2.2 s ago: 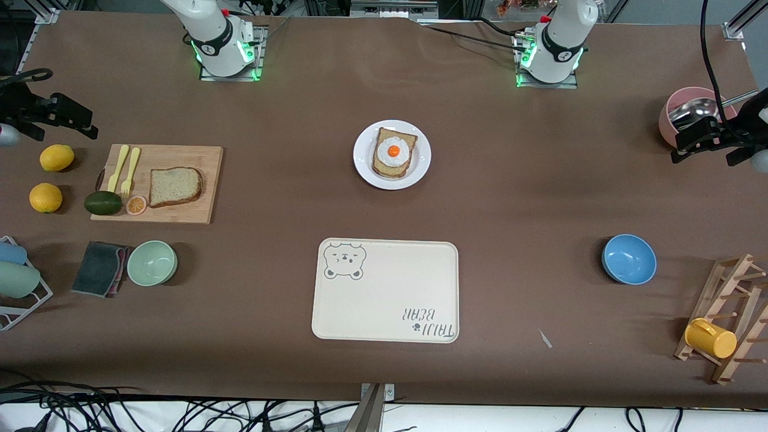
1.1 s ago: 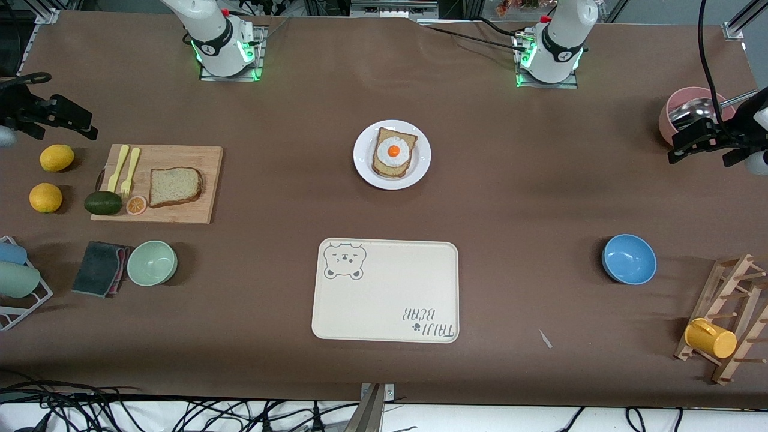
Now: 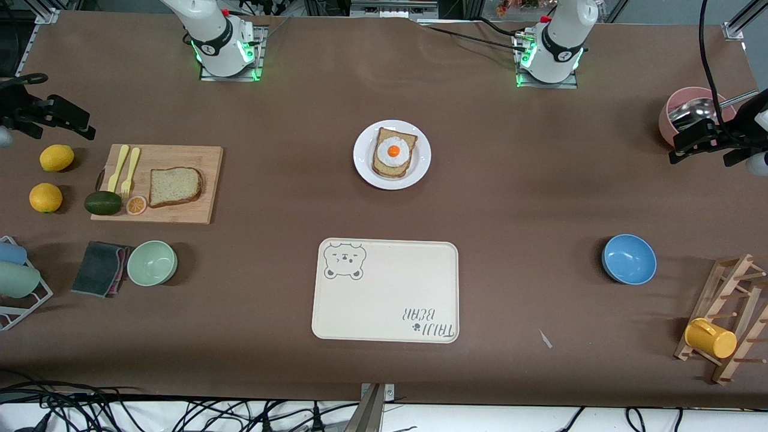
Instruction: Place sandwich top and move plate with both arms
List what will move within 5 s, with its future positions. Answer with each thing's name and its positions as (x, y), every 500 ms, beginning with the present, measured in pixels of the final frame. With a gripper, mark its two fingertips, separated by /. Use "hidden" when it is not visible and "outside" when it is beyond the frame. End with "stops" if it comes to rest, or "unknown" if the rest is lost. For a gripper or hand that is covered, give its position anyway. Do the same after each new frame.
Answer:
robot's left gripper: (672, 158)/(723, 161) (673, 158)/(724, 161) (675, 158)/(726, 161) (674, 160)/(725, 162) (651, 189)/(695, 191) (615, 211)/(650, 212) (608, 219)/(636, 218) (582, 222)/(608, 221) (548, 216)/(571, 216) (532, 216)/(556, 216) (536, 218)/(555, 219)
robot's right gripper: (42, 134)/(91, 135) (42, 134)/(91, 135) (46, 136)/(93, 137) (101, 170)/(144, 173) (143, 171)/(182, 175) (173, 187)/(207, 188) (185, 187)/(218, 188) (187, 181)/(218, 182) (182, 177)/(211, 179) (181, 176)/(205, 177) (189, 178)/(197, 179)

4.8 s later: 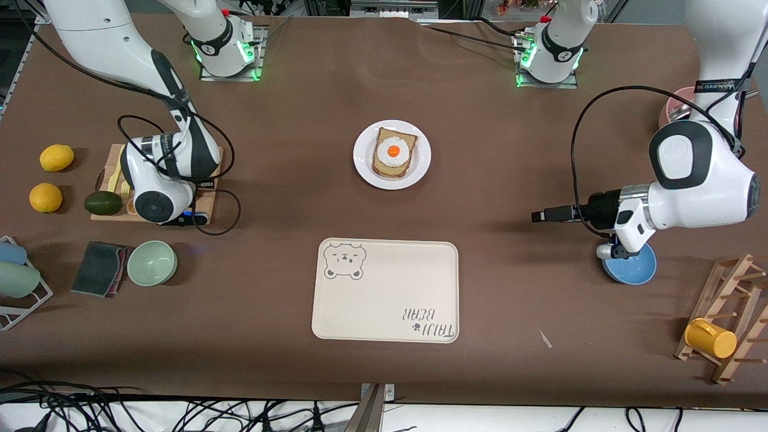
plain bread slice: hidden hidden hidden hidden (262, 153) (351, 136) (391, 141) (398, 144) stops
robot's left gripper: (532, 217)/(553, 217) (560, 222)/(577, 223) (547, 210)/(566, 214) (527, 196)/(541, 201) (512, 181)/(523, 191) (498, 175)/(509, 186) (489, 174)/(500, 185) (474, 173)/(482, 184) (456, 166)/(466, 179) (447, 155)/(457, 168) (429, 160)/(434, 169)
robot's right gripper: (188, 178)/(198, 178) (187, 182)/(193, 182) (171, 186)/(174, 187) (191, 179)/(194, 180) (281, 163)/(283, 165) (364, 147)/(365, 150) (405, 150)/(405, 152) (399, 160)/(401, 171) (385, 172)/(391, 204) (330, 187)/(342, 221) (267, 210)/(287, 241)

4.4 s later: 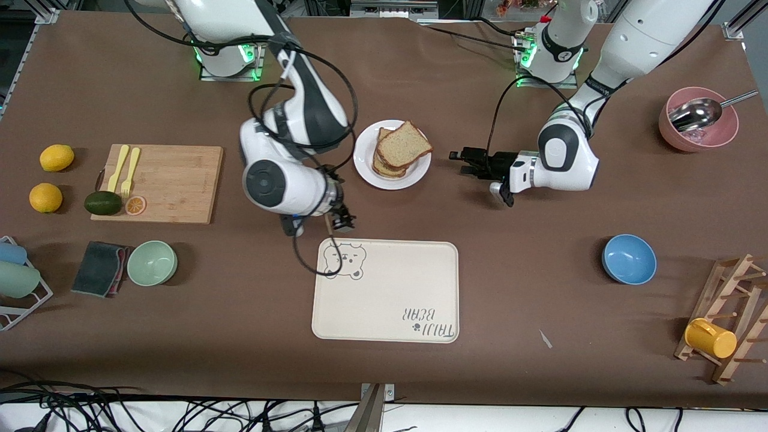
plain bread slice: (403, 145) (403, 145) (403, 145) (403, 145) (402, 145) (402, 145) (402, 145) (400, 159) (403, 167) (407, 179) (410, 204)
white plate: (392, 155) (392, 155) (392, 155) (392, 155) (390, 154) (390, 154) (390, 154) (390, 154) (392, 161) (395, 174) (395, 199)
bread slice with fried egg: (394, 152) (394, 152) (394, 152) (393, 152) (392, 152) (391, 152) (391, 152) (391, 152) (393, 160) (396, 172) (395, 197)
robot's left gripper: (449, 156)/(460, 169) (431, 160)/(437, 169) (422, 162)/(427, 169) (419, 163)/(423, 169) (418, 164)/(421, 168) (417, 163)/(420, 167) (415, 164)/(418, 167) (416, 165)/(416, 165) (418, 170)/(419, 171) (424, 182)/(424, 183) (424, 200)/(424, 200)
robot's right gripper: (342, 183)/(353, 217) (278, 207)/(295, 239) (199, 216)/(229, 240) (146, 217)/(182, 232) (101, 209)/(143, 216) (39, 180)/(84, 179) (70, 155)/(118, 149) (53, 157)/(101, 153) (48, 156)/(95, 154) stops

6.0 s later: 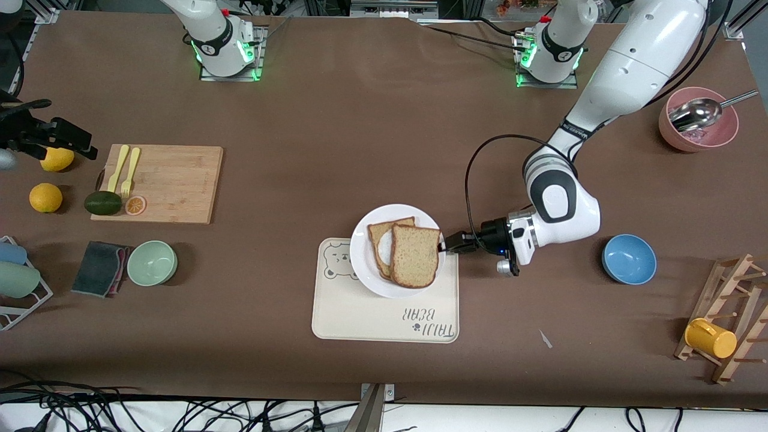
plain bread slice: (414, 256) (407, 270) (406, 281) (400, 286) (399, 290) stops
white plate: (396, 251) (390, 265) (389, 276) (383, 280) (383, 284) stops
bread slice with fried egg: (394, 247) (387, 261) (385, 272) (380, 276) (380, 281) stops
robot's left gripper: (431, 250)/(432, 250) (422, 261)/(423, 262) (422, 273)/(422, 273) (414, 276)/(415, 276) (415, 281)/(416, 281) (414, 284)/(415, 284) (413, 283)/(415, 283) (412, 284)/(416, 284) (421, 289)/(426, 289) (434, 283)/(438, 283) (476, 264)/(485, 265)

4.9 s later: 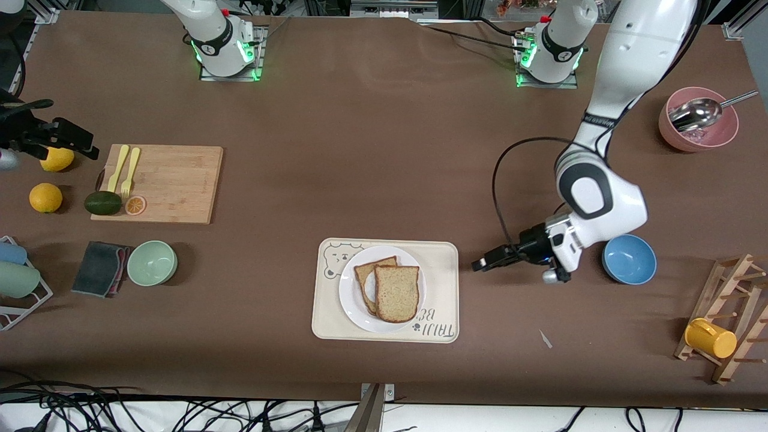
robot's left gripper: (471, 268)/(479, 268) (512, 239)/(531, 244) (595, 196)/(624, 205) (656, 158)/(696, 166) (665, 155)/(711, 156) (651, 158)/(703, 161) (664, 166)/(718, 173) (661, 166)/(714, 176) (661, 168)/(714, 178) (658, 155)/(708, 161) (657, 154)/(706, 157)

